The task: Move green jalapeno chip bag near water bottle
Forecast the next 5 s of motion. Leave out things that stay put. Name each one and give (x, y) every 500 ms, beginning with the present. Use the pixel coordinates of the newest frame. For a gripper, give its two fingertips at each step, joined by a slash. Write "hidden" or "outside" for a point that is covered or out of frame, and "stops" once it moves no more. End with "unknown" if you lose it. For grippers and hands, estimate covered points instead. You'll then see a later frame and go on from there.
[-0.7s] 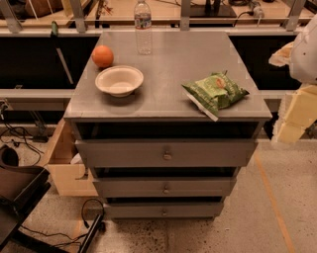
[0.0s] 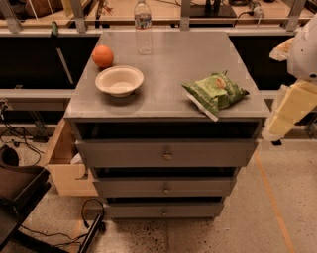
robot gripper with yellow fingers: (269, 136)/(272, 55) (256, 122)/(278, 57) (242, 108)/(284, 59) (232, 95)/(275, 51) (221, 82)/(265, 44) (217, 87)/(259, 52) (213, 93)/(253, 60) (205, 98)/(239, 69) (201, 97)/(224, 78) (202, 94)/(215, 82) (203, 92)/(212, 83)

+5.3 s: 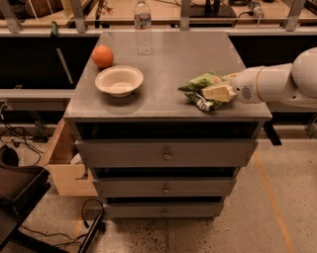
green jalapeno chip bag: (209, 90) (208, 75) (212, 42) (218, 15) (222, 3) (209, 6) (200, 10) (192, 15) (184, 19) (183, 21) (182, 22)
robot gripper with yellow fingers: (203, 92)/(212, 83) (204, 75)/(212, 67) (208, 43)/(216, 33) (214, 16)/(223, 8) (220, 3)/(227, 0) (208, 6)/(215, 0) (198, 10)/(205, 3) (189, 15)/(196, 7) (180, 19)/(187, 12) (179, 21)/(186, 13) (178, 21)/(189, 12)

